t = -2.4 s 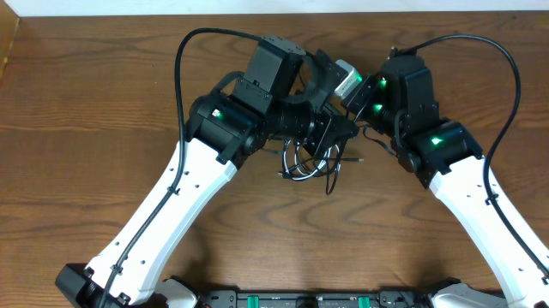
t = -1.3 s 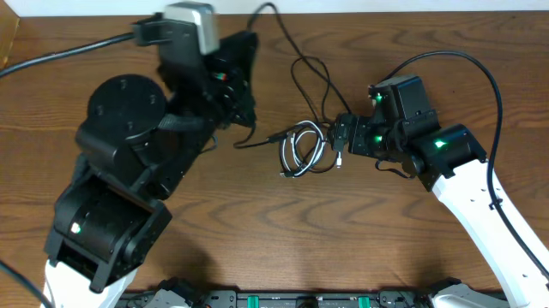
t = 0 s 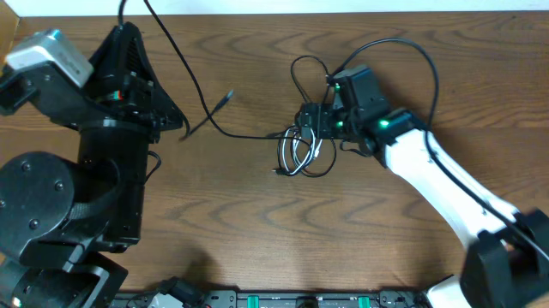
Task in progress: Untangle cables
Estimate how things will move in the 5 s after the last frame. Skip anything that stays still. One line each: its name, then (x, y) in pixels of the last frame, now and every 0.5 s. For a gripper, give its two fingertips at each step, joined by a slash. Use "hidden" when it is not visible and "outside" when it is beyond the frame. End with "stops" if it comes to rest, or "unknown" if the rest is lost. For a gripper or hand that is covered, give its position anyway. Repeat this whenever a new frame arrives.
black USB cable: (200, 98) (187, 101) (150, 115) (134, 141) (137, 150) (136, 156) (130, 133) (134, 128) (148, 147) (163, 165) (245, 157)
coiled white cable: (298, 150) (301, 149) (319, 151) (328, 154) (318, 166) (289, 173) (289, 173) (306, 175) (314, 172) (321, 169) (325, 167)
looped black cable: (311, 127) (312, 127) (323, 129) (332, 132) (328, 145) (315, 151) (321, 150) (335, 141) (338, 142) (341, 143) (343, 143)
robot's left gripper: (139, 22)/(142, 22) (101, 27)/(104, 26) (7, 71)/(9, 69) outside (11, 77)/(14, 75) (16, 78)/(18, 75) (44, 51)/(46, 49) (45, 50)/(47, 49) (0, 75)/(3, 73) (117, 63)/(120, 63) (227, 71)/(229, 71)
robot's right gripper: (296, 119)/(333, 121) (312, 146)/(350, 149) (338, 144)/(377, 148) (332, 132)/(371, 138) (345, 109)/(389, 115) (302, 128)/(339, 125) (260, 167)/(293, 155) (290, 168)/(327, 160) (311, 145)/(351, 140) (271, 124)/(310, 115) (265, 122)/(299, 102)

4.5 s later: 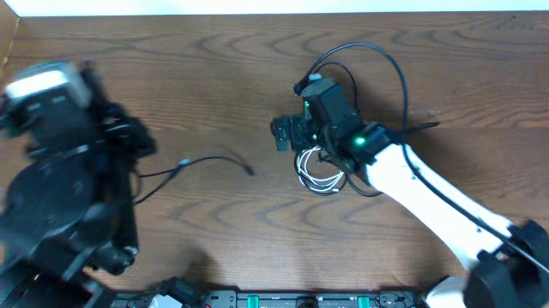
black USB cable: (163, 165) (245, 157) (257, 170) (258, 170) (271, 167) (278, 157) (284, 140) (287, 134) (289, 131) (284, 145) (281, 141)
robot's left gripper: (117, 63)/(120, 63) (227, 71)/(229, 71) (235, 75)/(237, 75) (233, 74)/(235, 74) (249, 78)/(251, 78) (245, 83)/(248, 83) (188, 107)/(210, 102) (205, 105)/(251, 98) (248, 116)/(284, 107) (279, 93)/(311, 77) (267, 84)/(292, 63)
robot's right gripper: (271, 124)/(310, 115) (265, 122)/(299, 102) (252, 130)/(273, 102) (247, 143)/(264, 108) (249, 126)/(260, 107) (260, 115)/(260, 115) (277, 87)/(277, 87) (294, 80)/(294, 80) (306, 75)/(306, 75) (293, 90)/(293, 90) (293, 86)/(293, 86)

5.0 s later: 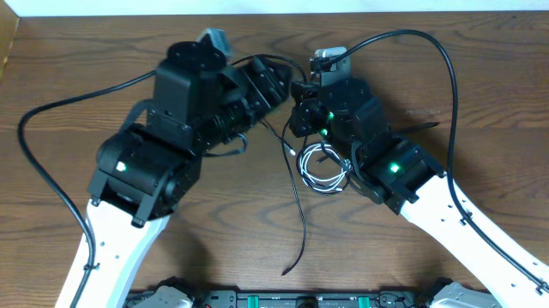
black USB cable: (281, 141) (270, 145) (267, 155) (265, 149) (259, 136) (253, 122) (257, 119) (261, 118) (262, 120) (264, 121) (266, 123)
robot's left gripper: (267, 84)/(292, 63) (267, 81)/(286, 56) (279, 74)/(288, 61) (282, 68)/(283, 67) (275, 59)/(276, 58) (244, 40)/(245, 39) (259, 42)/(259, 41) (263, 45)/(263, 43) (266, 47)/(266, 45) (259, 53)/(263, 42) (248, 72)/(263, 48)
robot's right gripper: (293, 86)/(293, 86) (278, 88)/(278, 88) (270, 96)/(270, 96) (270, 97)/(270, 97) (258, 103)/(282, 93) (276, 106)/(320, 90) (269, 109)/(292, 91) (269, 101)/(281, 92) (274, 95)/(274, 95) (277, 93)/(277, 93) (281, 89)/(281, 89)

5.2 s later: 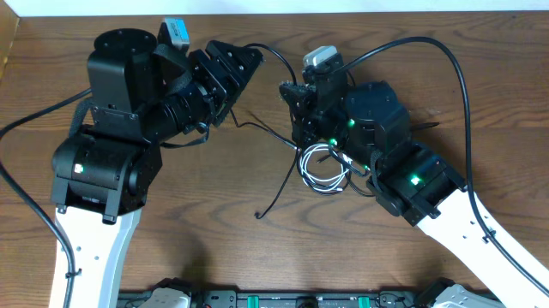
robot's left gripper: (248, 74)/(264, 52) (246, 85)/(274, 55) (248, 92)/(275, 61) (249, 94)/(276, 63) (248, 96)/(276, 65) (250, 96)/(276, 64) (250, 96)/(276, 63) (250, 96)/(276, 63) (253, 89)/(277, 53) (272, 77)/(293, 46) (276, 75)/(290, 51)

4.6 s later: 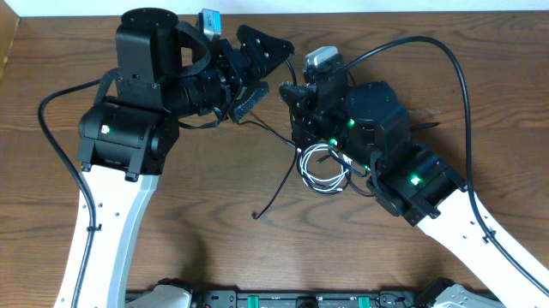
black USB cable: (268, 123) (266, 124) (265, 125) (265, 124) (265, 123) (265, 146) (269, 161) stops
robot's left gripper: (272, 78)/(294, 46) (278, 75)/(291, 52) (288, 75)/(296, 62) (290, 71)/(294, 65) (291, 68)/(292, 67) (288, 56)/(289, 55) (279, 66)/(280, 64) (247, 119)/(266, 107) (263, 118)/(296, 102) (275, 112)/(300, 101) (279, 104)/(295, 97)
robot's right gripper: (282, 90)/(282, 90) (276, 93)/(276, 93) (276, 93)/(276, 93) (276, 93)/(276, 93) (276, 93)/(276, 93) (275, 101)/(285, 95) (279, 100)/(297, 91) (319, 95)/(367, 94) (329, 99)/(376, 101) stops

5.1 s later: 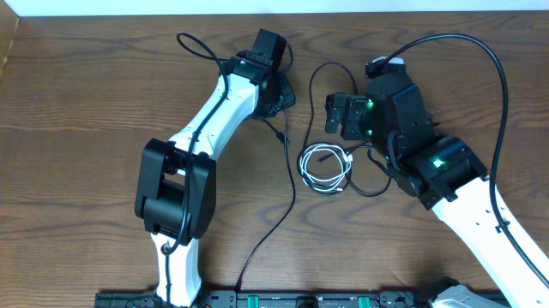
black USB cable: (272, 163) (272, 163) (272, 163) (272, 163) (272, 163) (271, 163) (269, 118) (198, 67) (137, 50) (123, 55) (110, 69)
robot's left gripper: (280, 104)/(294, 97) (281, 101)/(295, 95) (279, 105)/(293, 97) (279, 100)/(290, 94) (280, 102)/(287, 98) (283, 100)/(284, 99) (276, 38)/(277, 37) outside outside outside outside

